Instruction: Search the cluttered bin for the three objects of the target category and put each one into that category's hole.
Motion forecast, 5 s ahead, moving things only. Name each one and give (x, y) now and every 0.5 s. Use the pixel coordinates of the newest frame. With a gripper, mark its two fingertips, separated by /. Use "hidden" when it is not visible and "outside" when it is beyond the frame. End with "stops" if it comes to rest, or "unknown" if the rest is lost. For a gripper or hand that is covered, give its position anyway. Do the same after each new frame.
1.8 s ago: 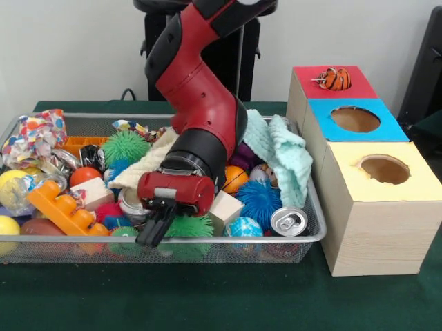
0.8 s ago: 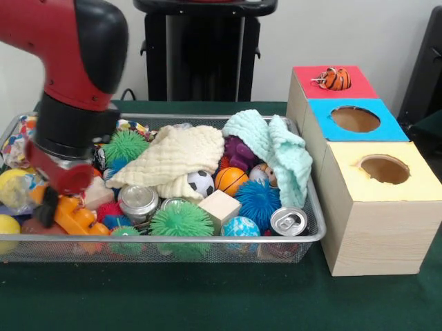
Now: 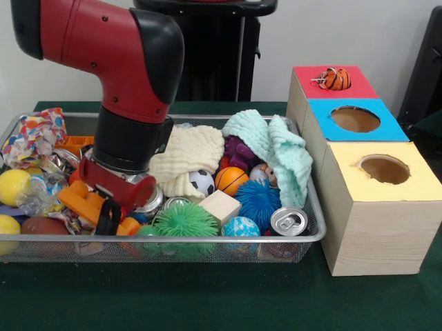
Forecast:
orange toy building block: (97, 214) (77, 221) stops
cream knitted cloth: (174, 161) (174, 161) (174, 161) (174, 161) (174, 161) (174, 161) (174, 161) (174, 161) (174, 161) (179, 159) (195, 155)
gripper: (99, 236)/(99, 236) (122, 244)/(122, 244) (129, 246)/(129, 246) (132, 245)/(132, 245) (133, 246)/(133, 246) (135, 243)/(135, 243) (141, 216)/(141, 216) (133, 180)/(133, 180) (127, 172)/(127, 172) (147, 159)/(147, 159) (198, 144)/(198, 144)

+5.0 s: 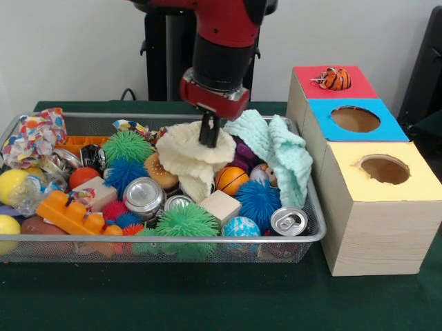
cream knitted cloth: (195, 155) (200, 153) (191, 156) (183, 159) stops
gripper: (198, 144)/(198, 144) (224, 131)/(224, 131) (184, 132)/(184, 132) (143, 117)/(143, 117) (142, 80)/(142, 80) (169, 85)/(169, 85) (215, 101)/(215, 101) (236, 78)/(236, 78) (235, 49)/(235, 49) (253, 55)/(253, 55) (273, 63)/(273, 63)

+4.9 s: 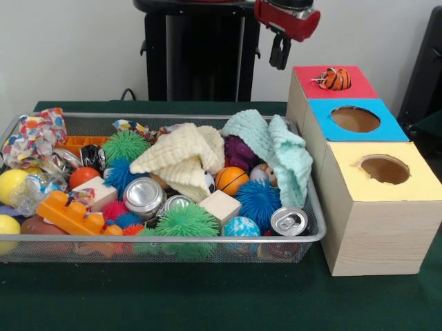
gripper: (272, 62)/(272, 62) (277, 65)/(277, 65) (281, 58)/(281, 58) (291, 50)/(291, 50) (296, 55)/(296, 55) (307, 66)/(307, 66) (309, 69)/(309, 69) (302, 72)/(302, 72) stops

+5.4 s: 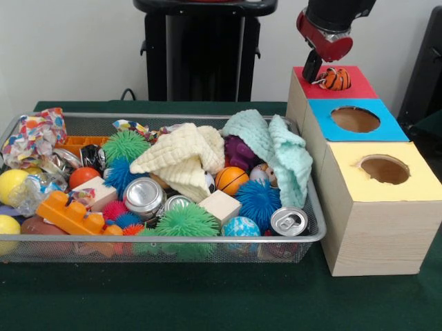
gripper: (303, 74)/(303, 74) (304, 74)/(304, 74) (304, 74)/(304, 74) (304, 75)/(304, 75) (304, 75)/(304, 75) (304, 76)/(304, 76) (302, 84)/(302, 84) (276, 85)/(276, 85) (314, 78)/(314, 78) (351, 79)/(351, 79) (346, 82)/(346, 82)

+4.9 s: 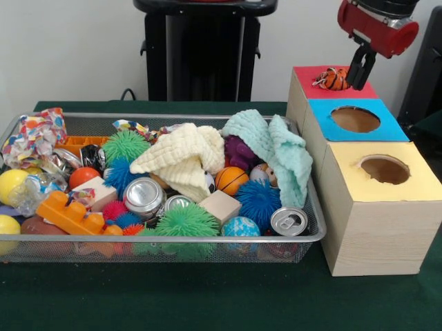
gripper: (347, 80)/(347, 80) (333, 84)/(333, 84) (331, 69)/(331, 69) (351, 63)/(351, 63) (357, 68)/(357, 68) (360, 68)/(360, 68) (358, 65)/(358, 65) (334, 65)/(334, 65) (314, 73)/(314, 73) stops

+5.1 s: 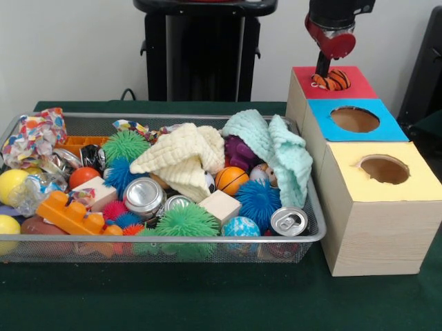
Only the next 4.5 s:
orange striped plush toy: (331, 81) (331, 81) (331, 81) (331, 81) (331, 81) (331, 81) (332, 81) (335, 83) (337, 89) (337, 92)
gripper: (316, 74)/(316, 74) (316, 74)/(316, 74) (316, 74)/(316, 74) (316, 74)/(316, 74) (316, 74)/(316, 74) (316, 74)/(316, 74) (316, 74)/(316, 74) (318, 75)/(318, 75) (324, 90)/(324, 90) (324, 93)/(324, 93)

